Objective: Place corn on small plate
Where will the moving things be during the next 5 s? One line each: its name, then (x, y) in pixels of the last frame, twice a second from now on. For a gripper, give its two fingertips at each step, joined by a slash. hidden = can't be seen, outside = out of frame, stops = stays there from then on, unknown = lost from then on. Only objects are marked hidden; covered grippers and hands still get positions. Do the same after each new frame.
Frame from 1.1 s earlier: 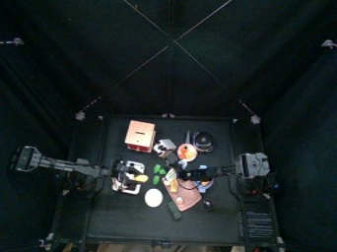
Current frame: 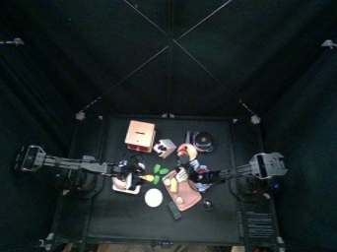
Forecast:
yellow toy corn cob: (146, 178) (146, 175) (147, 173) (148, 174) (148, 181) (154, 196) stops
left gripper: (141, 180)/(142, 175) (143, 178)/(142, 173) (146, 176)/(143, 172) (148, 178)/(144, 174) (149, 185)/(145, 181) (155, 198)/(150, 195) (154, 199)/(149, 196) (155, 199)/(149, 197) (156, 199)/(149, 195) (158, 198)/(148, 194) (159, 198)/(147, 193)
right gripper: (179, 161)/(186, 157) (182, 162)/(189, 158) (185, 163)/(193, 159) (188, 164)/(195, 161) (189, 166)/(197, 162) stops

